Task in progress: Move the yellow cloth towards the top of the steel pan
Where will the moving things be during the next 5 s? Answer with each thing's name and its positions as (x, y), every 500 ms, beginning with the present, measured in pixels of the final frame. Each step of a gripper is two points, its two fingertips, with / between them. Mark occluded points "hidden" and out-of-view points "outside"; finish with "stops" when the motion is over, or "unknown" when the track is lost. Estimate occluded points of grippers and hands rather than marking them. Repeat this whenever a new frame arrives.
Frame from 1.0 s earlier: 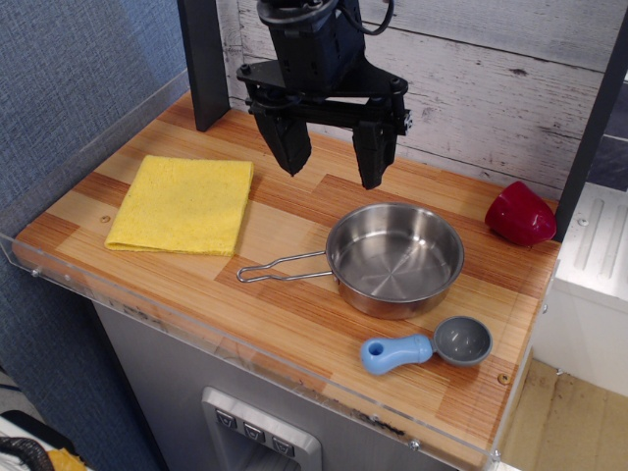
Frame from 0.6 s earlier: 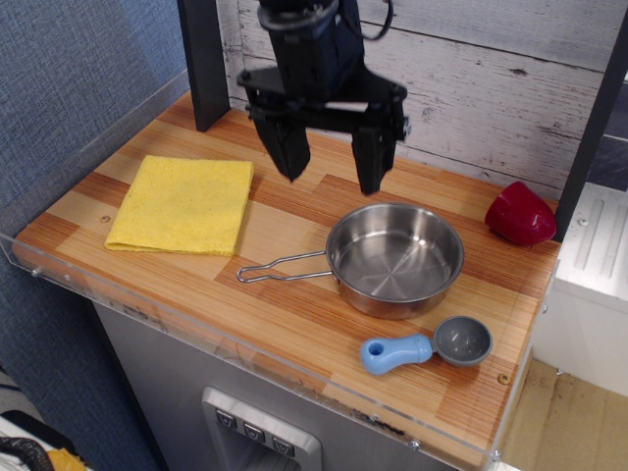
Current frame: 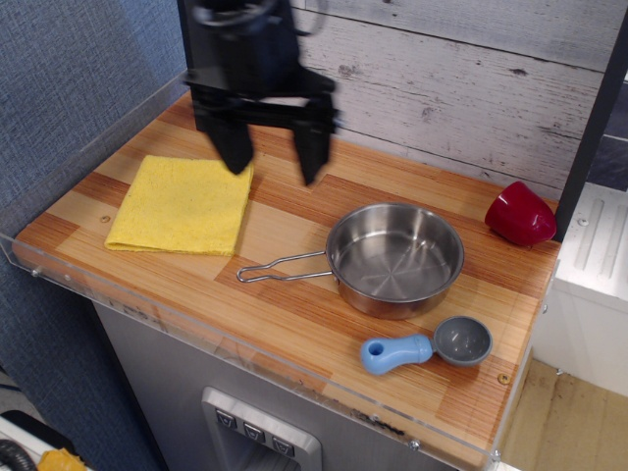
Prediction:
yellow cloth: (185, 206) (185, 206) (185, 206) (185, 206) (185, 206) (185, 206) (185, 206) (184, 217) (184, 217) (184, 217) (207, 198)
black robot gripper: (237, 174)/(309, 184) (168, 165)/(237, 179) (152, 171)/(217, 184) (135, 177)/(198, 188) (158, 178)/(218, 190) (189, 181)/(244, 192) (197, 188)/(249, 202) (185, 190)/(240, 202) (175, 205)/(231, 219) (176, 213)/(227, 231) (199, 196)/(248, 212)

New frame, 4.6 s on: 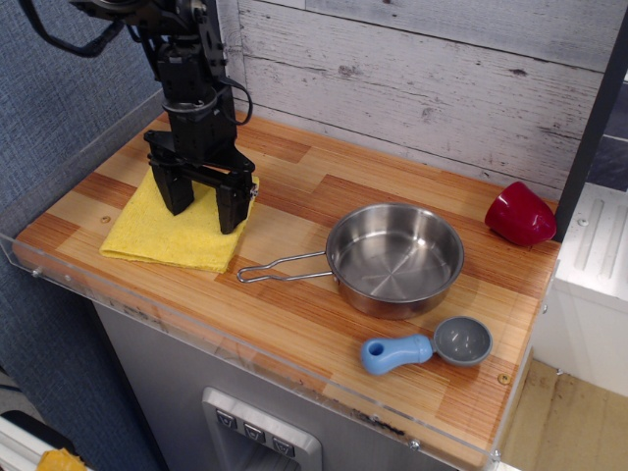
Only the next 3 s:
yellow cloth: (184, 217) (212, 194) (241, 171) (270, 157) (291, 154) (301, 167) (311, 180)
black robot gripper: (177, 215)/(227, 234) (205, 191)/(254, 207) (233, 167)/(281, 181) (263, 153)/(309, 166) (279, 143)/(326, 157) (273, 141)/(324, 154) (268, 139)/(322, 151)

